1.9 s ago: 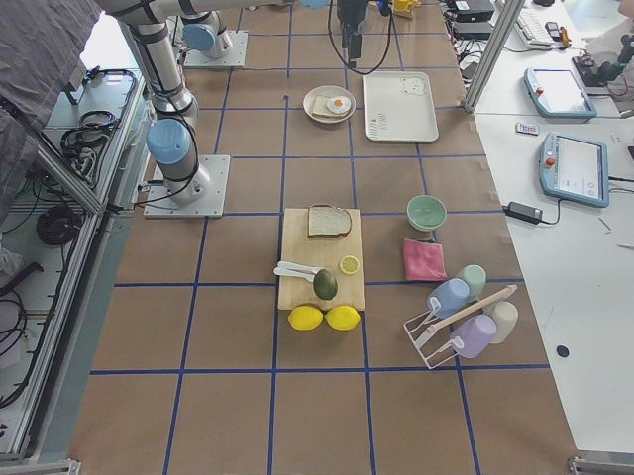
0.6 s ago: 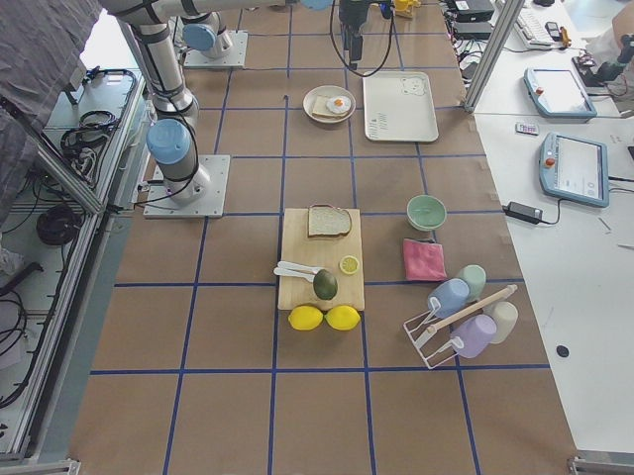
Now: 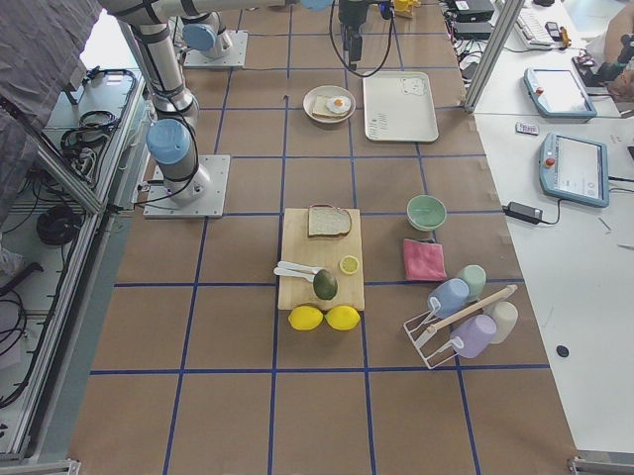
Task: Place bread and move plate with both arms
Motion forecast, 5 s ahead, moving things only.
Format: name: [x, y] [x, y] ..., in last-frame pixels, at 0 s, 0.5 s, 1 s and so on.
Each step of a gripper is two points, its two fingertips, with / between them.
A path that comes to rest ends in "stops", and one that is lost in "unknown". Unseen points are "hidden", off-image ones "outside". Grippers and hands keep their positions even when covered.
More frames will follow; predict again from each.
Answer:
robot's right gripper: [347, 51]/[352, 70] [347, 51]/[352, 70] [347, 52]/[352, 70] [347, 61]/[351, 80] [340, 119]/[340, 137] [330, 177]/[328, 194] [328, 195]/[326, 212] [329, 200]/[328, 216] [327, 204]/[327, 217] [327, 206]/[326, 218] [326, 212]/[326, 218]

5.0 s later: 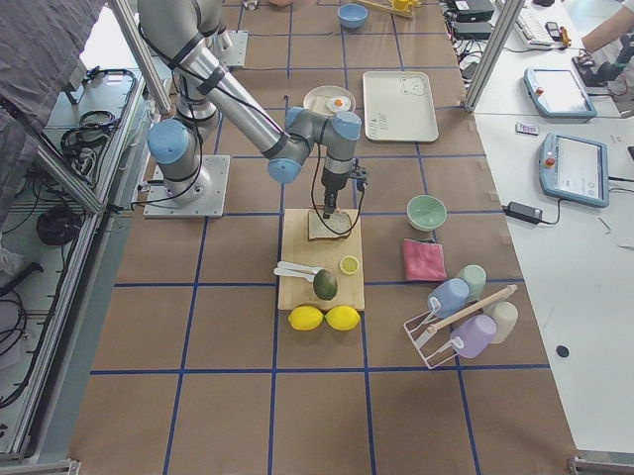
plain bread slice: [329, 225] [330, 225] [333, 202] [339, 164] [344, 125] [343, 106] [336, 98] [333, 98] [331, 100] stops
robot's right gripper: [326, 212]/[326, 218] [326, 215]/[326, 216] [329, 207]/[329, 208] [338, 165]/[338, 166] [346, 112]/[345, 113] [340, 86]/[339, 87] [333, 83]/[332, 83] [332, 86]/[332, 87] [331, 88]/[331, 89] [328, 86]/[328, 87] [327, 85]/[325, 87]

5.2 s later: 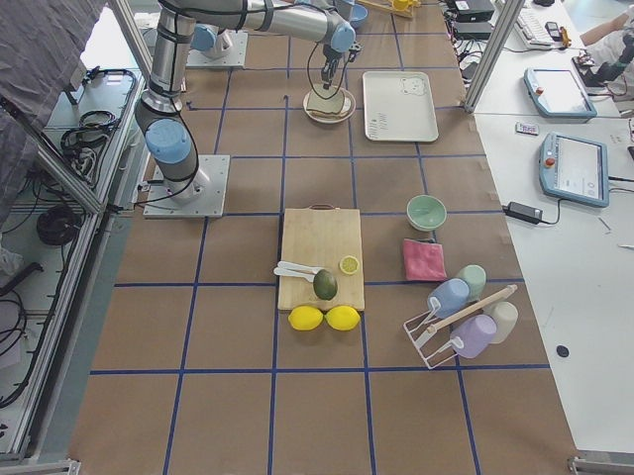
plain bread slice: [326, 101] [325, 100] [325, 100] [325, 100] [325, 100] [324, 99] [323, 99] [345, 91] [368, 83] [385, 83] [393, 89]
round cream plate with toast and egg: [329, 104] [329, 104] [329, 104] [329, 104] [329, 104] [328, 104] [327, 104] [348, 96] [371, 88] [388, 88] [394, 95]
robot's left gripper: outside outside [333, 3]/[335, 12] [330, 42]/[332, 48] [325, 69]/[329, 77] [323, 83]/[325, 89] [322, 90]/[322, 90] [327, 84]/[327, 84] [352, 73]/[352, 73] [379, 75]/[379, 75] [382, 82]/[383, 82]
robot's right gripper: [327, 87]/[325, 89] [333, 84]/[329, 88] [353, 71]/[346, 85] [367, 72]/[368, 91] [343, 51]/[350, 72] [346, 52]/[353, 71] [345, 52]/[354, 68] [342, 56]/[349, 73] stops

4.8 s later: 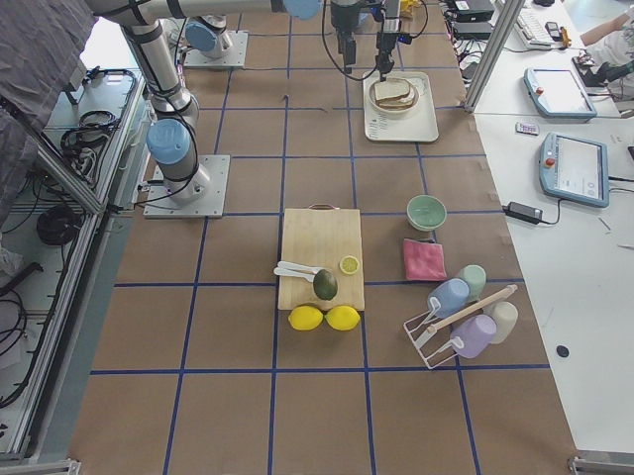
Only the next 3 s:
robot's left gripper: [381, 81]/[382, 82] [383, 76]/[386, 78] [363, 39]/[373, 46] outside/[338, 8] outside outside outside

